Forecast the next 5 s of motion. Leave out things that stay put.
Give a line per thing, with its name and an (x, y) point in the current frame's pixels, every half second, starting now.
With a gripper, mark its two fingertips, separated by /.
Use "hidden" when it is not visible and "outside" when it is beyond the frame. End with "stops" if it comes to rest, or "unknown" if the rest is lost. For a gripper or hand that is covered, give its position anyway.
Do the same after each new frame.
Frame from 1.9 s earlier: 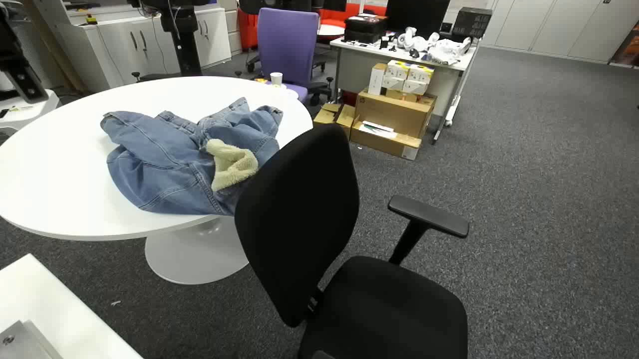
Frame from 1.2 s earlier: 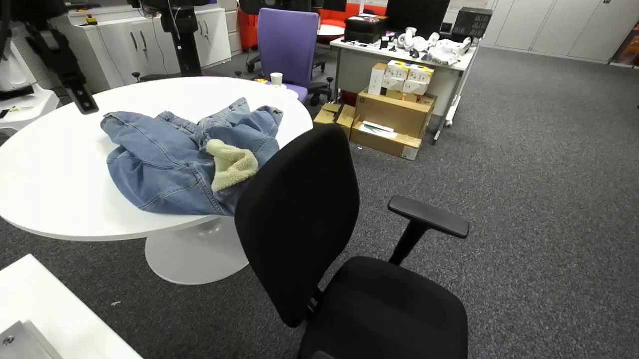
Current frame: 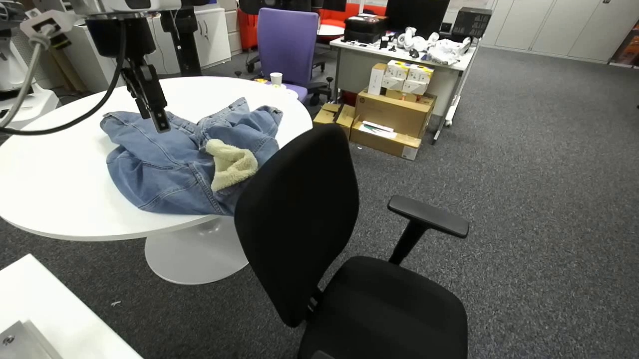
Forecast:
blue denim jacket: (192, 160) (192, 160) (192, 160) (192, 160) (192, 160) (192, 160) (192, 160) (192, 160) (191, 161) (188, 158) (181, 136)
gripper: (167, 131)/(152, 119) (194, 138)/(186, 123) (223, 157)/(217, 145) (248, 167)/(239, 160) (248, 171)/(239, 164) (240, 165)/(230, 159) (239, 176)/(229, 169) (242, 185)/(233, 179) (235, 183)/(232, 180) (192, 162)/(192, 161) (136, 81)/(138, 79)

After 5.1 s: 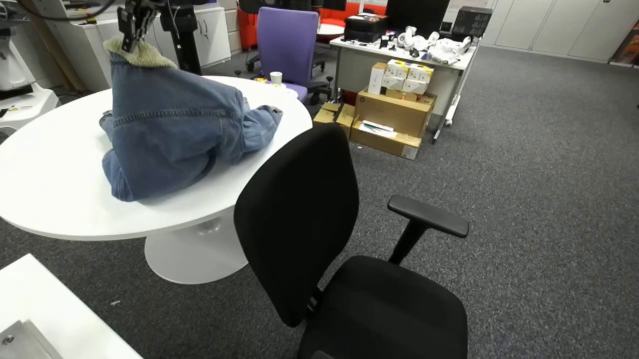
blue denim jacket: (178, 126) (172, 106) (176, 104) (171, 95) (170, 89) (187, 98) (204, 108) (211, 114) (211, 115) (212, 122) (213, 130)
gripper: (129, 57)/(132, 56) (137, 7)/(141, 6) (152, 9)/(156, 7) (152, 5)/(156, 3) outside outside outside (227, 5)/(232, 2) (224, 7)/(229, 4) (222, 19)/(227, 16) (211, 56)/(216, 53)

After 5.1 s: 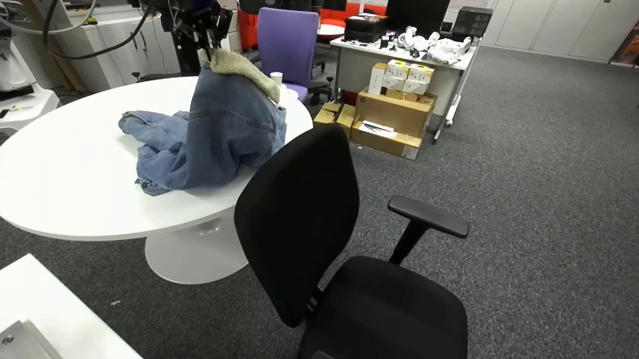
blue denim jacket: (213, 133) (213, 135) (213, 136) (206, 119) (213, 110) (236, 115) (246, 119) (244, 117) (264, 109) (294, 117) (310, 152)
gripper: (214, 61)/(219, 58) (214, 69)/(220, 67) (213, 69)/(219, 67) (196, 32)/(202, 30) outside outside (298, 3)/(306, 4) outside outside outside (445, 140)/(453, 143)

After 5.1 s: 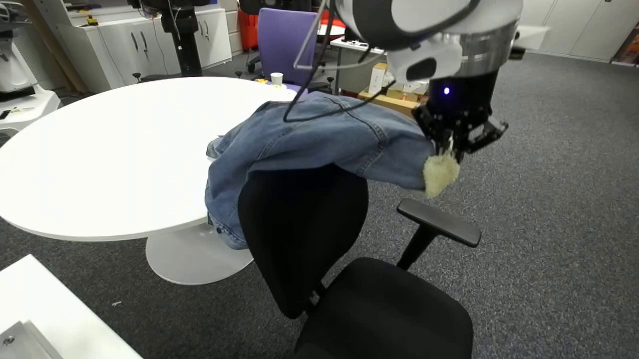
gripper: (445, 157)/(454, 160) (443, 199)/(451, 202) (471, 207)/(508, 217) (438, 74)/(496, 74) outside outside/(345, 12) outside/(336, 13) outside/(299, 3) (228, 32)/(271, 41) (208, 55)/(256, 64) (207, 56)/(256, 65)

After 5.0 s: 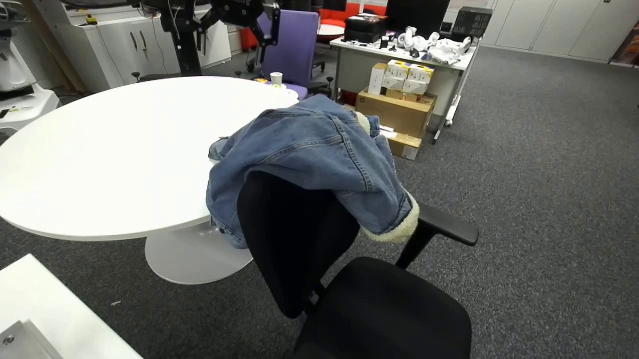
blue denim jacket: (313, 167) (313, 167) (313, 167) (313, 167) (313, 167) (313, 167) (313, 167) (313, 167) (314, 169) (320, 175) (334, 187)
black office chair: (348, 254) (348, 254) (348, 254) (348, 254) (348, 254) (349, 254) (349, 254) (349, 255) (351, 256) (359, 261) (373, 272)
gripper: (207, 56)/(256, 65) (207, 109)/(251, 113) (202, 173)/(240, 169) (206, 142)/(238, 130) (211, 144)/(236, 129) (212, 144)/(236, 129) (225, 132)/(247, 118) (248, 147)/(273, 135) (253, 154)/(280, 144) (263, 157)/(292, 148) (273, 165)/(304, 157)

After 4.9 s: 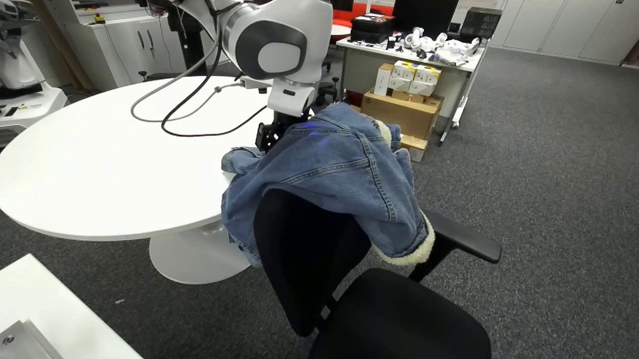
blue denim jacket: (329, 182) (353, 202) (364, 211) (365, 212) (365, 212) (365, 212) (365, 212) (365, 213) (366, 214) stops
black office chair: (367, 267) (392, 285) (403, 292) stops
gripper: (269, 162)/(299, 154) (289, 178)/(322, 170) (272, 159)/(301, 148) (228, 132)/(253, 120) (237, 159)/(262, 148) (236, 179)/(259, 169) (237, 188)/(258, 178) (254, 196)/(262, 192) (278, 205)/(278, 204) (287, 216)/(288, 216) (292, 226)/(292, 226)

